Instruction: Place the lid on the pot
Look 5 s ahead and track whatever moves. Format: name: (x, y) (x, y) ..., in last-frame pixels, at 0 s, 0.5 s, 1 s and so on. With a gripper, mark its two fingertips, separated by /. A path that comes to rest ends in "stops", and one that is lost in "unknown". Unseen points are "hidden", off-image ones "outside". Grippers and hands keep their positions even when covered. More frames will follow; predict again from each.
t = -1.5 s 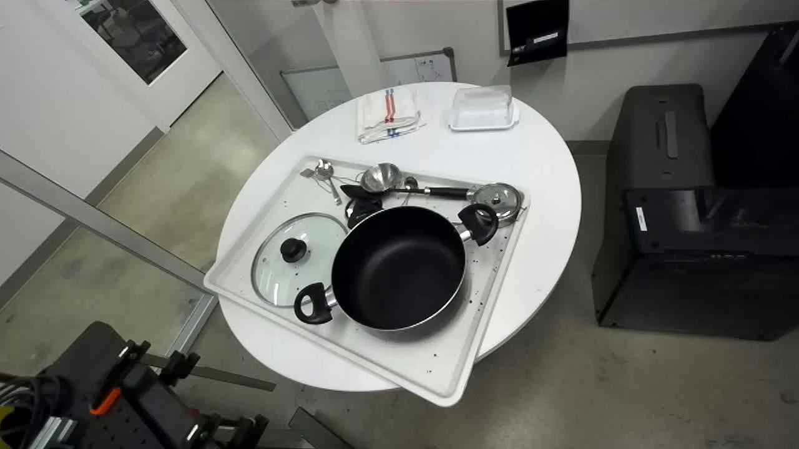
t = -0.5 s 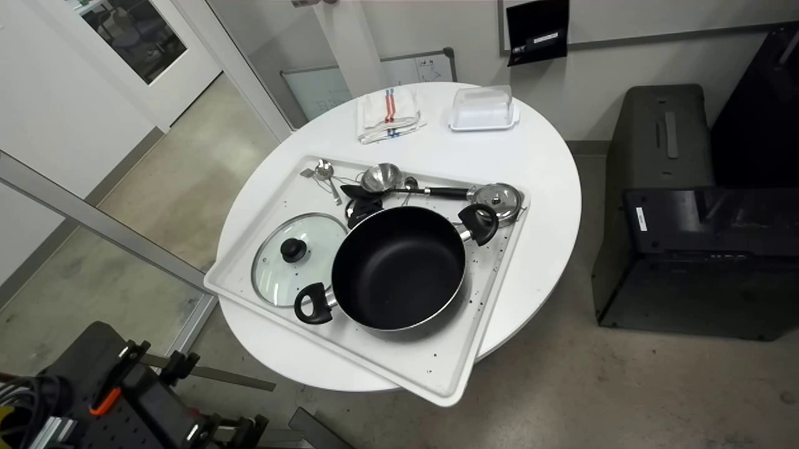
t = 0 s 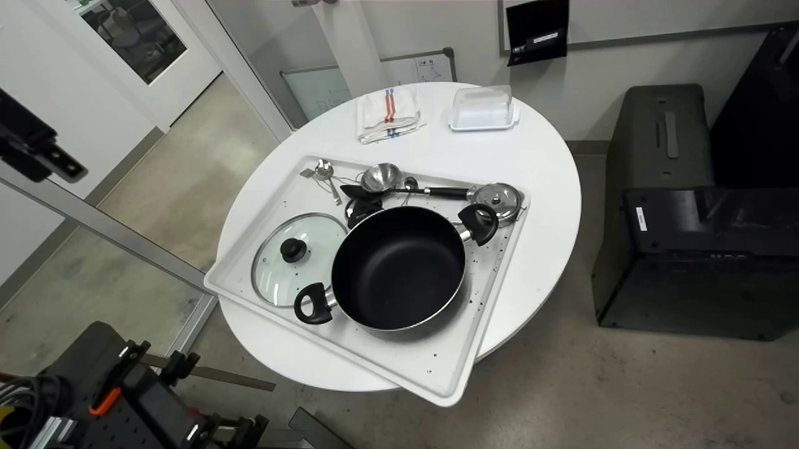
glass lid with black knob: (302, 261) (302, 261) (302, 261) (302, 261) (302, 261) (302, 261) (302, 261) (303, 260) (304, 257) (290, 248) (277, 233)
gripper: (81, 175)/(49, 176) (159, 191)/(114, 196) (211, 202)/(165, 213) (256, 216)/(213, 229) (286, 231)/(246, 244) (302, 246)/(265, 259) (311, 244)/(276, 258) (310, 243)/(284, 255) (306, 244)/(289, 252) (292, 235)/(274, 243) (271, 215)/(252, 223)

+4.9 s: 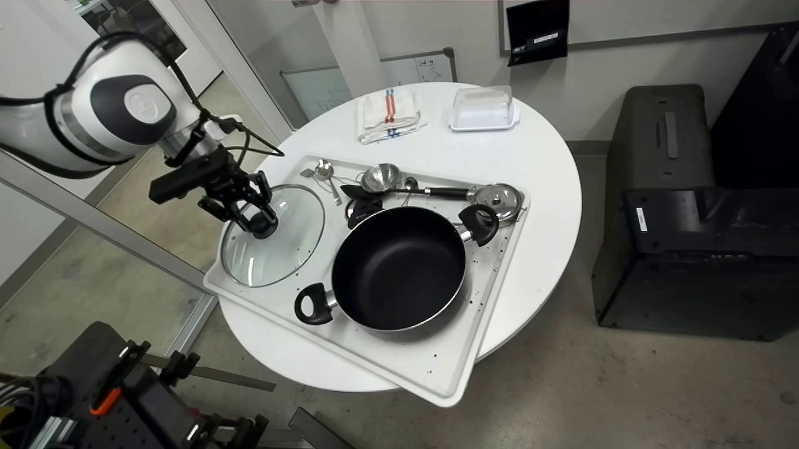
glass lid with black knob: (272, 236) (289, 227) (305, 218) (324, 213) (350, 227) (371, 241) (382, 251) (391, 258) stops
gripper: (274, 221)/(255, 230) (275, 196)/(254, 201) (297, 191)/(275, 192) (323, 202)/(302, 199) (349, 219)/(330, 211) (370, 237)/(353, 224) (381, 248)/(366, 233) (391, 258)/(377, 240) stops

